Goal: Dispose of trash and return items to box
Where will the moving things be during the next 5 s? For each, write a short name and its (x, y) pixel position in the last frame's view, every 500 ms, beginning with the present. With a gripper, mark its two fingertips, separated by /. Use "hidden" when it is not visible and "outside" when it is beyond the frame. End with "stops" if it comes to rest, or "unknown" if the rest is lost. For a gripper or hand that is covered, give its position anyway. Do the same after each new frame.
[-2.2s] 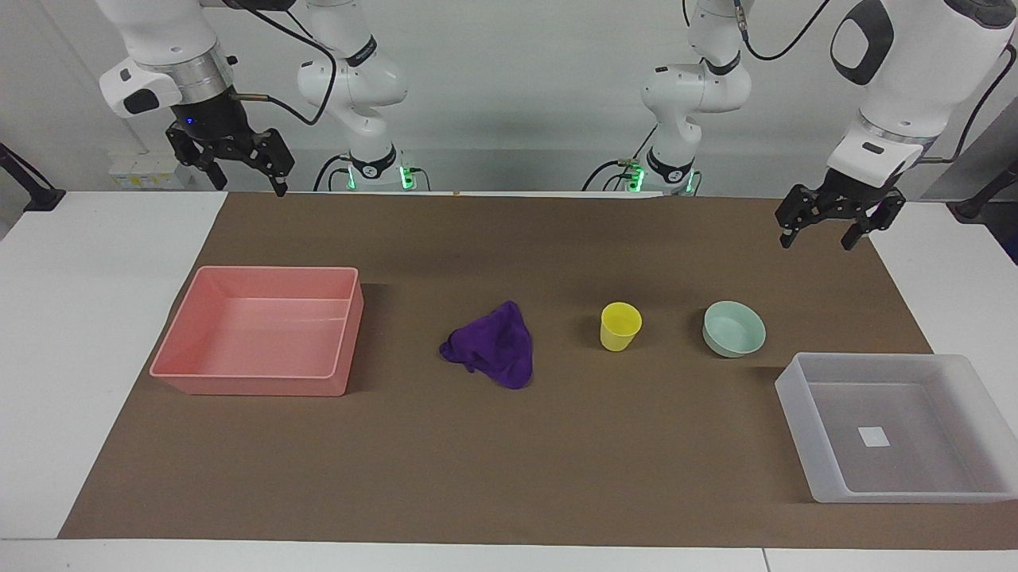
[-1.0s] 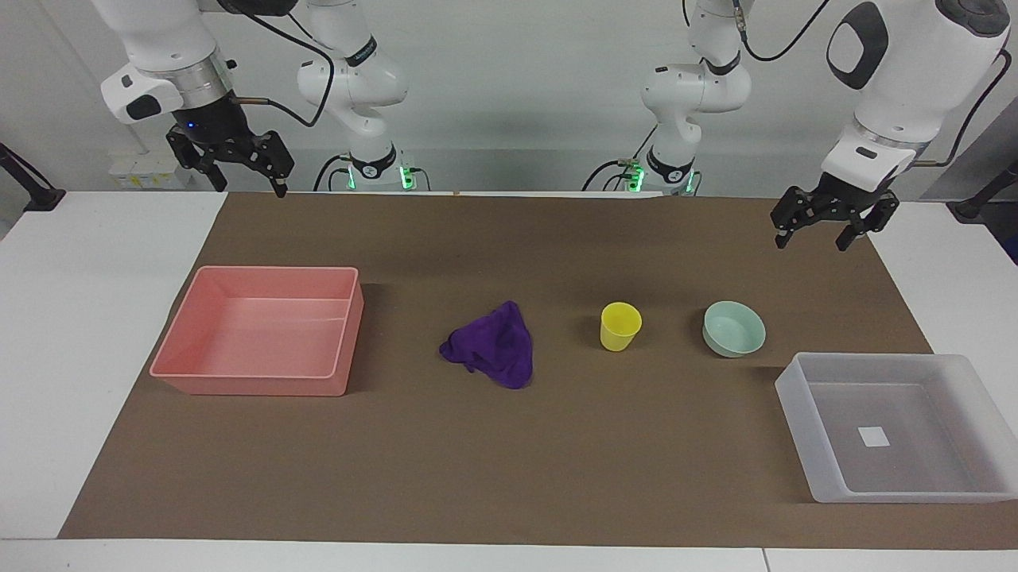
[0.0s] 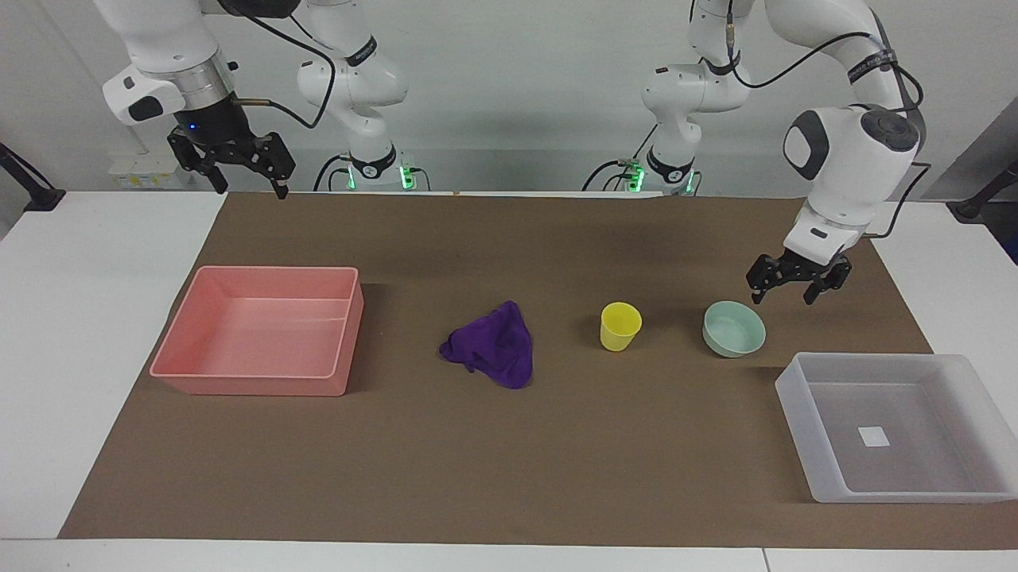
pale green bowl: (733, 329) (733, 329) (733, 329) (733, 334) (763, 329) (854, 383) (902, 418) (888, 428) (880, 432) stops
robot's left gripper: (753, 312)/(800, 312) (738, 335)/(781, 334) (740, 344)/(765, 343) (757, 338)/(758, 337) (803, 339)/(805, 339) (881, 382)/(882, 382) (927, 418)/(929, 418) (911, 425)/(913, 425) (906, 429)/(909, 428) (901, 426)/(938, 419) (844, 372)/(895, 371)
robot's right gripper: (225, 190)/(282, 195) (226, 190)/(282, 195) (226, 190)/(283, 195) (227, 190)/(284, 196) (228, 190)/(284, 195) (229, 190)/(285, 195) (230, 190)/(286, 195) (230, 190)/(286, 195) (249, 213)/(305, 217) (332, 275)/(385, 277) (411, 324)/(459, 324)

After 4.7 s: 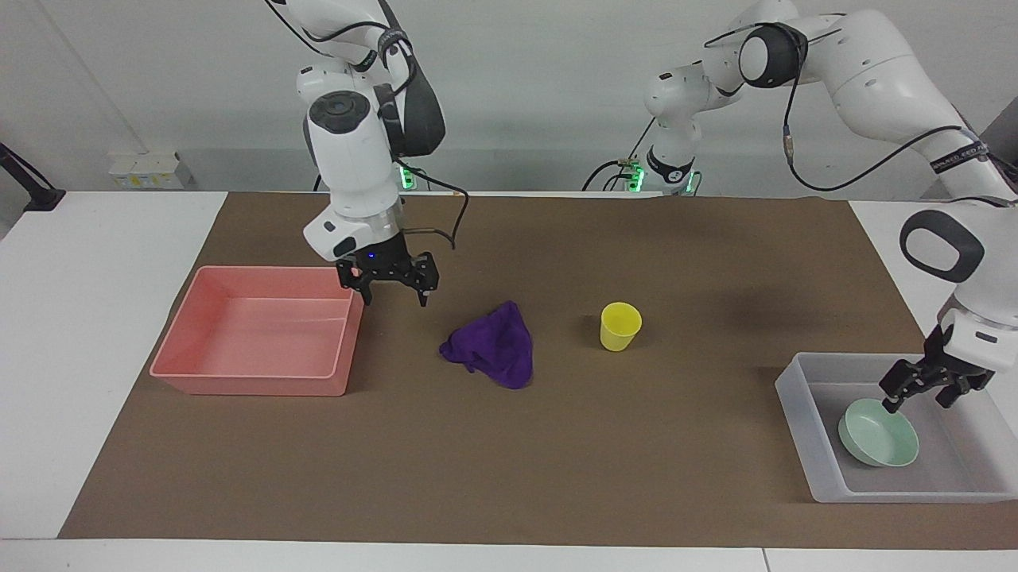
yellow cup: (620, 326) (620, 326) (620, 326) (620, 326) (622, 326) (631, 330) (665, 336) (851, 365) (903, 398) (893, 415) (884, 421)
purple cloth: (491, 345) (491, 345) (491, 345) (492, 345) (490, 345) (471, 339) (454, 329) (379, 288) (311, 275) (268, 295) (255, 319)
robot's left gripper: (895, 409)/(944, 403) (794, 351)/(844, 350) (680, 343)/(721, 342) (629, 330)/(664, 332) (634, 332)/(637, 332) (678, 337)/(679, 337) (806, 346)/(808, 346) (912, 363)/(914, 363) (930, 401)/(931, 401) (916, 414)/(917, 414) (900, 417)/(920, 415)
robot's right gripper: (368, 300)/(419, 302) (435, 335)/(481, 335) (463, 342)/(506, 340) (467, 341)/(501, 340) (474, 334)/(479, 334) (452, 307)/(457, 307) (428, 272)/(433, 272) (371, 255)/(376, 256) (284, 251)/(289, 252) (243, 271)/(248, 271) (243, 314)/(248, 314)

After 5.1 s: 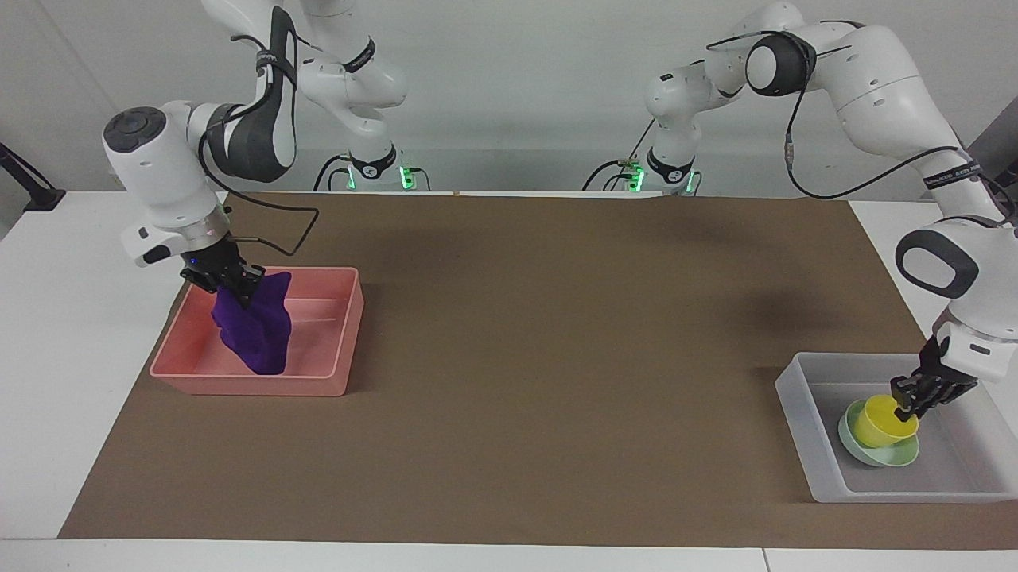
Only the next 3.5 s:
purple cloth: (254, 323) (272, 338) (280, 340) stops
robot's left gripper: (898, 417)/(924, 414) (856, 374)/(909, 375) (779, 305)/(831, 310) (768, 259)/(824, 264) (780, 238)/(838, 244) (773, 232)/(828, 236) stops
robot's right gripper: (245, 317)/(250, 318) (262, 334)/(266, 334) (258, 334)/(280, 336) (242, 332)/(289, 335) (274, 314)/(322, 319) (269, 269)/(321, 276) (240, 211)/(297, 218) (217, 184)/(276, 190)

